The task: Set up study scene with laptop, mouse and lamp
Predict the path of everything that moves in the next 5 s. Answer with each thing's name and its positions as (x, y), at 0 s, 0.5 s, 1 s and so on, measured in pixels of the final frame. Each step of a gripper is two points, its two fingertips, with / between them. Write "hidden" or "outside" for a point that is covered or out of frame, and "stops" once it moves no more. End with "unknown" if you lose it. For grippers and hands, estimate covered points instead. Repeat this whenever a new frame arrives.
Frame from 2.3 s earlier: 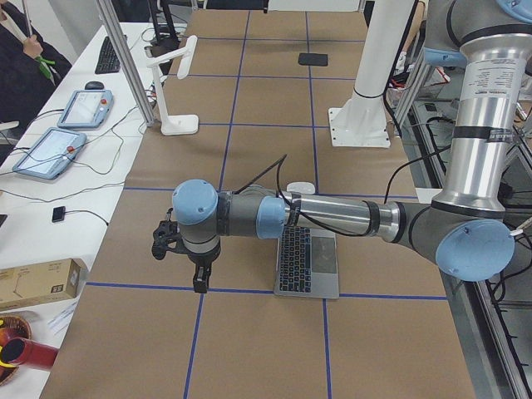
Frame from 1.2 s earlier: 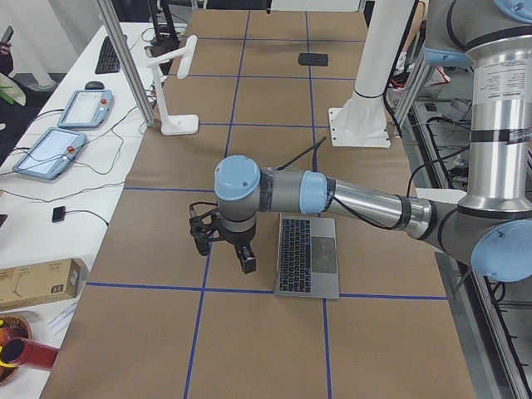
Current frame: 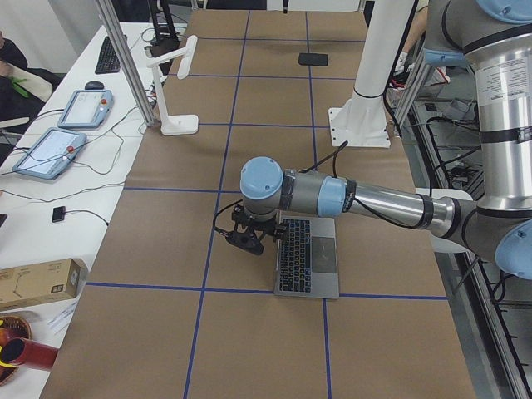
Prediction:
grey laptop: (306, 256) (306, 256) (306, 256) (306, 256) (306, 256) (305, 254) (304, 250) (302, 247) (298, 232) (290, 215) (275, 193)
robot's left gripper: (273, 234)/(244, 223) (278, 228)/(250, 221) (290, 222)/(263, 217) (297, 230)/(270, 226) (292, 232)/(265, 229) (288, 229)/(264, 227) (276, 227)/(274, 227) (276, 218)/(275, 217) (279, 200)/(277, 200) (267, 169)/(266, 169) (249, 131)/(248, 130)

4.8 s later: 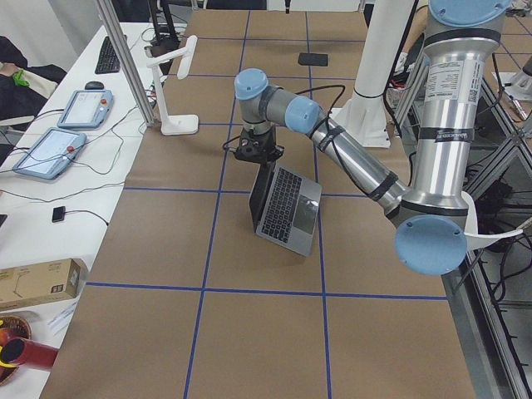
grey laptop: (284, 208) (264, 174) (244, 141) (237, 130) (230, 132) (224, 135) (228, 138) (235, 142) (237, 142) (237, 142) (233, 140)
robot's left gripper: (257, 149)/(256, 148) (239, 114)/(238, 114) (225, 93)/(224, 93) (218, 88)/(217, 88) (211, 92)/(210, 92) (204, 99)/(203, 99) (208, 102)/(207, 102) (216, 107)/(215, 107) (222, 114)/(221, 113) (216, 112)/(215, 112) (209, 112)/(208, 112)

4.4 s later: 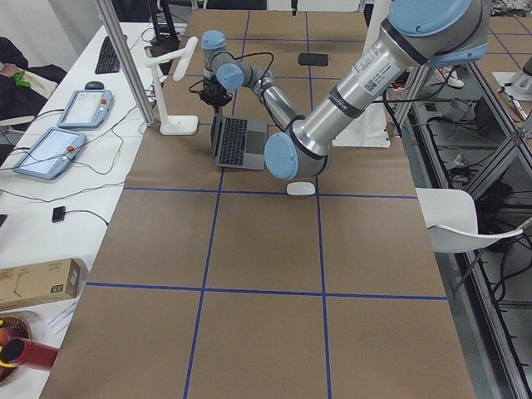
grey laptop: (238, 142) (234, 141) (230, 139) (226, 138) (224, 137) stops
robot's left gripper: (218, 112)/(217, 112) (211, 112)/(209, 112) (208, 111)/(207, 111) (208, 110)/(207, 110) (207, 110)/(206, 109) (213, 108)/(200, 104) (225, 104)/(205, 95) (243, 118)/(226, 103) (259, 148)/(248, 129) (260, 169)/(255, 147) (264, 182)/(265, 159)
robot's right gripper: (295, 17)/(297, 12) (296, 16)/(297, 12) (296, 17)/(297, 12) (296, 17)/(297, 12) (296, 17)/(297, 13) (296, 17)/(297, 13) (296, 17)/(297, 13) (294, 17)/(296, 12) (290, 17)/(292, 13) (289, 20)/(293, 18) (297, 30)/(301, 28)

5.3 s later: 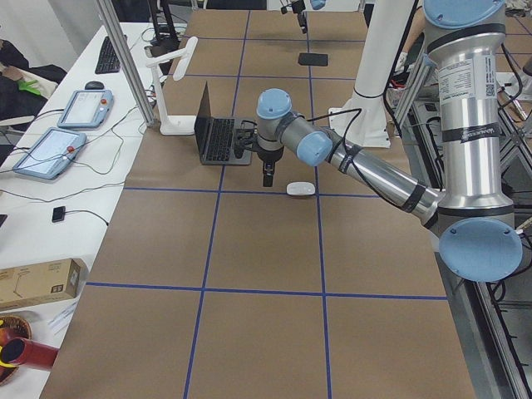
black mouse pad: (313, 59) (313, 59) (313, 59) (313, 59) (313, 59) (313, 59) (313, 59) (312, 60) (310, 60) (296, 60) (273, 58)
robot's left gripper: (266, 186)/(268, 163) (268, 187)/(270, 164) (269, 190)/(272, 166) (269, 191)/(273, 168) (269, 192)/(273, 168) (269, 193)/(273, 169) (269, 193)/(273, 169) (269, 193)/(272, 170) (268, 194)/(272, 170) (267, 195)/(271, 171) (262, 205)/(268, 180)
robot's right gripper: (306, 35)/(307, 32) (311, 36)/(311, 36) (312, 40)/(312, 40) (312, 48)/(311, 47) (313, 55)/(312, 52) (314, 58)/(313, 53) (315, 58)/(314, 55) (315, 58)/(315, 57) (314, 57)/(314, 57) (303, 56)/(303, 56) (278, 53)/(278, 53)

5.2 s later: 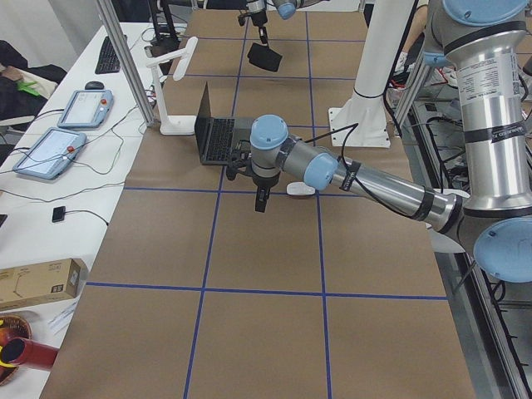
black mouse pad: (264, 57) (255, 57) (251, 61) (250, 67) (246, 74) (243, 82) (245, 108) stops
robot's left gripper: (261, 208)/(267, 184) (260, 210)/(266, 185) (260, 215)/(267, 190) (262, 222)/(269, 196) (262, 224)/(269, 198) (261, 226)/(269, 200) (261, 227)/(269, 201) (263, 230)/(269, 203) (263, 229)/(263, 203) (264, 216)/(261, 191) (274, 204)/(269, 183)
robot's right gripper: (270, 52)/(270, 52) (259, 52)/(259, 51) (255, 56)/(255, 56) (254, 65)/(254, 65) (252, 71)/(252, 70) (248, 77)/(248, 76) (245, 77)/(247, 68) (249, 67)/(251, 57) (255, 61)/(258, 50) (262, 47)/(262, 35) (268, 33)/(265, 22)

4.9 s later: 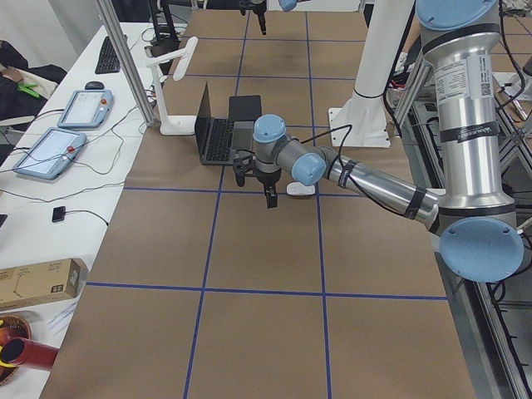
white computer mouse: (301, 189) (301, 189) (301, 189) (301, 189) (301, 189) (301, 189) (301, 189) (301, 189) (301, 188) (299, 181) (290, 154)
robot's left gripper: (271, 206)/(267, 185) (286, 190)/(282, 172) (297, 189)/(295, 173) (302, 192)/(301, 176) (302, 199)/(303, 183) (302, 197)/(303, 181) (299, 198)/(300, 182) (299, 199)/(300, 183) (299, 197)/(300, 186) (300, 191)/(300, 181) (287, 157)/(288, 148)
robot's right gripper: (266, 35)/(264, 24) (273, 26)/(269, 16) (275, 25)/(270, 15) stops

